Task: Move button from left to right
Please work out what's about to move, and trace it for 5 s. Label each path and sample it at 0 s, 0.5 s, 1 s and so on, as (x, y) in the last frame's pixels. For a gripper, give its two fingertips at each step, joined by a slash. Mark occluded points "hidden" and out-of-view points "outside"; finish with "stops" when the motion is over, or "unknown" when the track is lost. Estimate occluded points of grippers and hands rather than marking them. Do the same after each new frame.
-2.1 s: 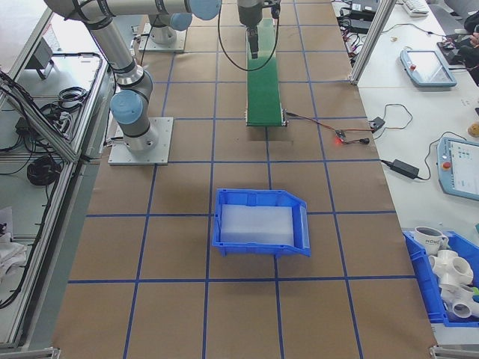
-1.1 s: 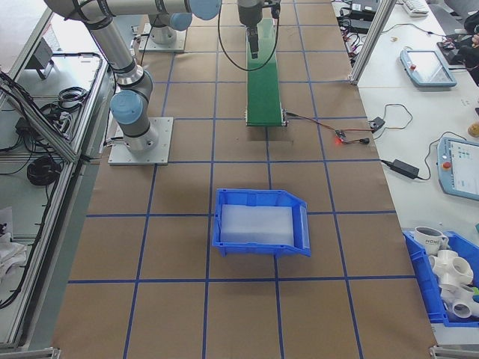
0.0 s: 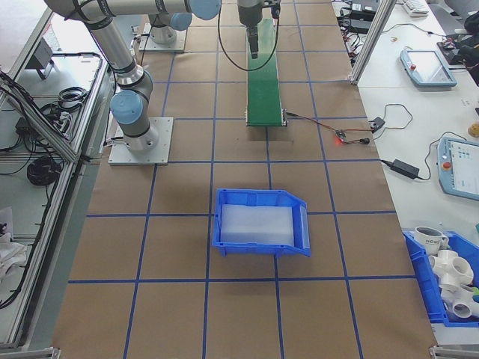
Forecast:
robot gripper: (254, 59)/(254, 54) (254, 59)/(254, 54) (254, 59)/(254, 54) (254, 59)/(254, 54) (254, 59)/(254, 54) (254, 59)/(254, 54) (254, 59)/(254, 54) (254, 59)/(254, 54) (252, 61)/(252, 56) (251, 64)/(251, 59) (252, 86)/(253, 80)

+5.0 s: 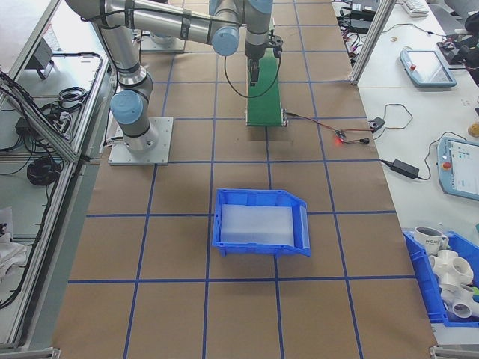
green-capped push button: hidden hidden hidden hidden hidden hidden (257, 90) (259, 93) (262, 96) (264, 126) (265, 164)
robot gripper: (252, 86)/(253, 80) (252, 90)/(253, 84) (252, 92)/(254, 86) (252, 91)/(254, 85) (254, 87)/(256, 82) (258, 88)/(258, 82) (260, 92)/(261, 87) (262, 97)/(263, 91) (263, 102)/(265, 96) (266, 131)/(264, 126) (269, 168)/(262, 163)

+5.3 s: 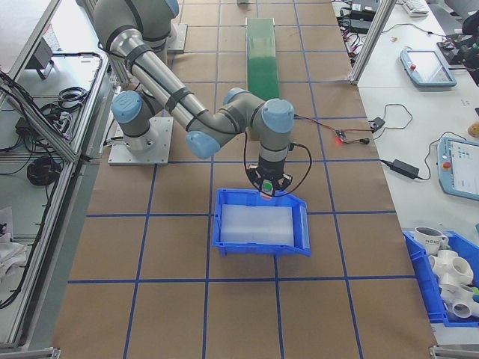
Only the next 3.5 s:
green-capped push button: (266, 190) (267, 202) (269, 213) (269, 224) stops
robot gripper: (272, 192)/(261, 188) (274, 196)/(259, 193) (276, 200)/(257, 197) (278, 198)/(254, 194) (271, 139)/(250, 132) (264, 110)/(251, 104) (257, 82)/(252, 76) (251, 60)/(252, 54)

